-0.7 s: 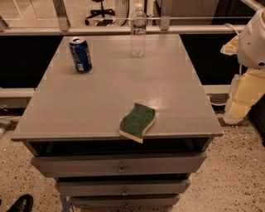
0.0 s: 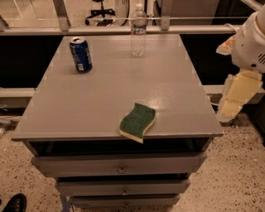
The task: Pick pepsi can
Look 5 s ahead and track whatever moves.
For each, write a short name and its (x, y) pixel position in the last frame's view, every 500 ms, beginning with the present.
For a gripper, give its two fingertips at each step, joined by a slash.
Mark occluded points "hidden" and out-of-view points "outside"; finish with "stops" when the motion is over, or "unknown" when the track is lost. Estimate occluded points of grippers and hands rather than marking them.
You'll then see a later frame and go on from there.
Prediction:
robot gripper: (223, 119)/(218, 51) (204, 108)/(205, 46) (186, 96)/(193, 41) (165, 86)/(178, 37) (137, 76)/(156, 35) (109, 66)/(135, 33) (89, 65)/(117, 34) (76, 66)/(104, 37) (71, 65)/(99, 38) (70, 62)/(95, 40) (76, 58)/(94, 42)

